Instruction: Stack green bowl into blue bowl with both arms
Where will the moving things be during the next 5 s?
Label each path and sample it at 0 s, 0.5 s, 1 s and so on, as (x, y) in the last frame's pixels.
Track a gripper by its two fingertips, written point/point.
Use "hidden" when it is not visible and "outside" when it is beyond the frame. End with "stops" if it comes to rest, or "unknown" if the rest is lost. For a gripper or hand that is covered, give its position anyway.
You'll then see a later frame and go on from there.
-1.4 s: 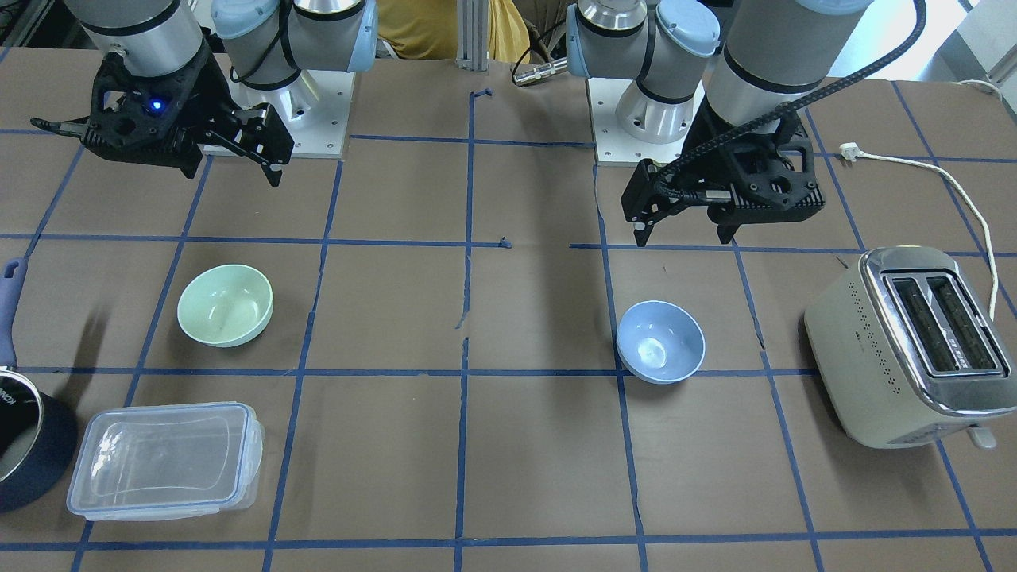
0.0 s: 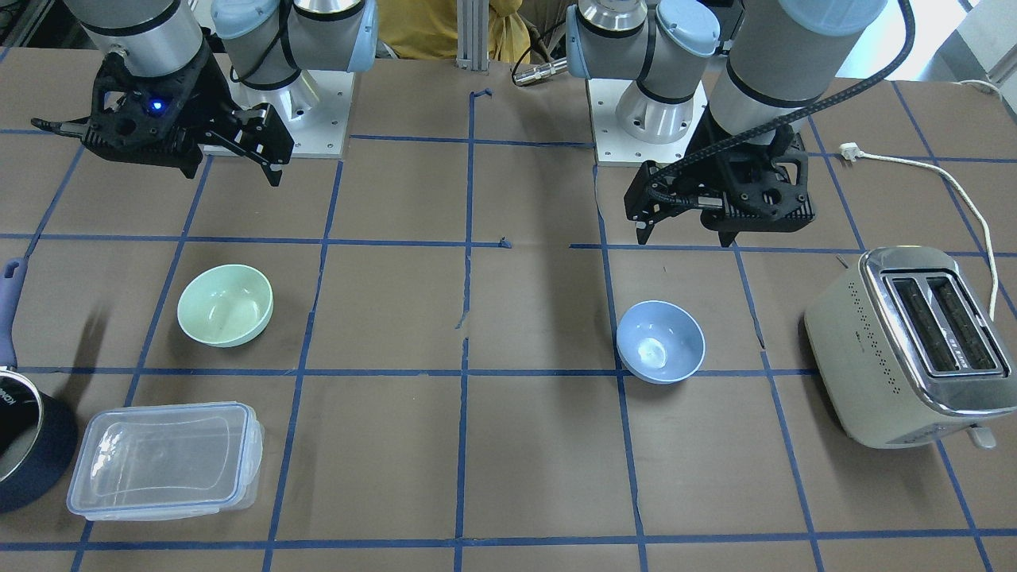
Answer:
green bowl: (224, 305) (224, 305) (224, 305) (224, 305) (224, 305) (224, 305) (224, 305) (224, 305) (215, 311) (198, 322) (181, 333)
blue bowl: (661, 342) (661, 342) (661, 342) (647, 345) (611, 353) (549, 361) (475, 369) (451, 375) stops
robot's left gripper: (725, 238)/(648, 237) (764, 294)/(698, 291) (743, 331)/(694, 327) (705, 347)/(686, 345) (664, 356)/(661, 356) (562, 366)/(559, 366) (500, 368)/(497, 369) (507, 367)/(490, 368) (577, 344)/(533, 344) (664, 290)/(609, 285) (702, 243)/(632, 239)
robot's right gripper: (275, 180)/(198, 173) (270, 188)/(193, 179) (277, 230)/(205, 221) (290, 277)/(222, 276) (282, 293)/(218, 298) (275, 294)/(214, 300) (279, 295)/(219, 302) (284, 297)/(225, 305) (272, 308)/(232, 314) (249, 317)/(246, 317) (236, 322)/(233, 323)

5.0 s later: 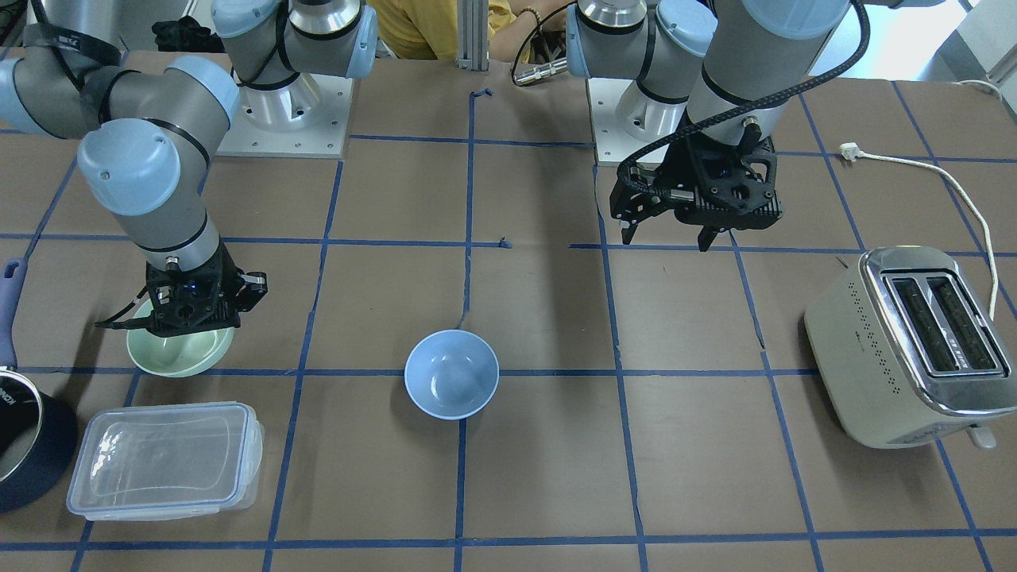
green bowl: (180, 334) (250, 336) (321, 339) (386, 343) (409, 352) (433, 362) (443, 367) (450, 371) stops
robot's right gripper: (237, 323)/(234, 323) (281, 329)/(278, 329) (378, 340)/(376, 339) (438, 360)/(435, 359) (466, 385)/(464, 384) (481, 386)/(479, 385) (485, 382)/(479, 379) (494, 390)/(465, 375) (472, 378)/(406, 355) (398, 355)/(321, 342) (289, 295)/(208, 290)

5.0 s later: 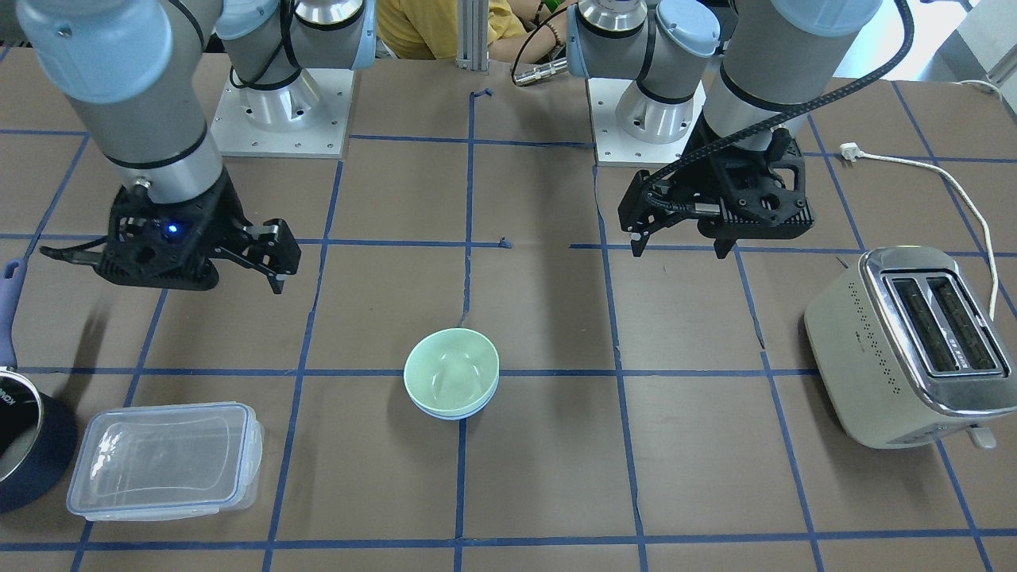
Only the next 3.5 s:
robot's right gripper: (281, 288)/(200, 283) (250, 238)/(168, 230) (269, 217)/(189, 212) (279, 211)/(200, 208) stops

